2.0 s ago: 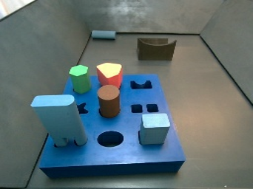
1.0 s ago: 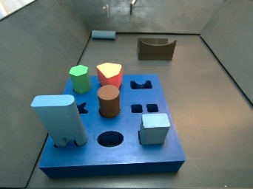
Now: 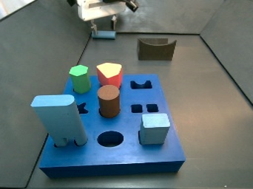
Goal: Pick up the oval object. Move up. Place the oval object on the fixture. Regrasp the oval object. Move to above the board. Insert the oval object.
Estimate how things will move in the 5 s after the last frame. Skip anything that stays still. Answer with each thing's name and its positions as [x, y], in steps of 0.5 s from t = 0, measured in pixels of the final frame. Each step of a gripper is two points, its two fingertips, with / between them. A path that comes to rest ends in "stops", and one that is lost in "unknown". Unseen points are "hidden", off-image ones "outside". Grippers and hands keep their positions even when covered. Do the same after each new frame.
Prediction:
light blue oval peg: [104, 35] [104, 35] [103, 36] [102, 36] [102, 35] [102, 30] [102, 24] [103, 19] [102, 14] [102, 7] [101, 3]
gripper: [113, 29]/[97, 34] [107, 35]/[92, 40] [111, 37]/[96, 42] [107, 38]/[100, 40] [107, 37]/[101, 40] [108, 33]/[101, 36] [107, 27]/[100, 29] [108, 22]/[100, 24] [108, 16]/[100, 18] [107, 10]/[99, 12] [106, 2]/[98, 3]

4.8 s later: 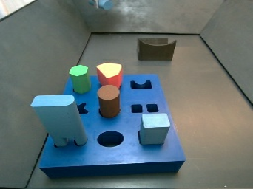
light blue oval peg: [101, 3] hidden hidden hidden hidden hidden [156, 2] [158, 4] [158, 21] [157, 39] [157, 42]
gripper: [107, 5]/[99, 7] outside outside outside outside [157, 3]/[145, 4] [165, 5]/[153, 6] [167, 6]/[155, 6] [164, 25]/[153, 24] [163, 44]/[152, 44] [171, 41]/[148, 40]

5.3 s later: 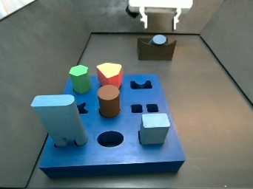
gripper: [173, 31]/[149, 30] [178, 13]/[151, 11] [182, 2]/outside [181, 2]/outside [180, 1]/outside outside outside outside [171, 16]/[145, 15] [168, 32]/[144, 33] [167, 42]/[145, 42]

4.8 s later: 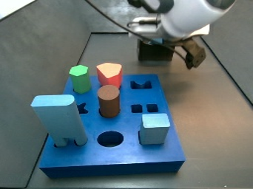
light blue oval peg: [157, 42] [156, 42] [156, 35] [156, 16] [155, 1] hidden hidden hidden hidden hidden [124, 0]
gripper: [167, 41]/[144, 41] [167, 42]/[145, 42] [161, 38]/[151, 38] [162, 16]/[151, 17] outside outside outside outside outside outside outside

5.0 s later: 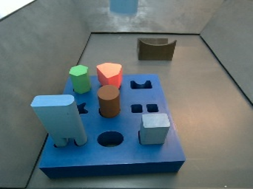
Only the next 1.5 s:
light blue oval peg: [124, 0] [127, 34] [121, 76] [118, 102]
gripper: outside [143, 21]/[114, 21] [139, 78]/[112, 80] [124, 110]/[100, 111]

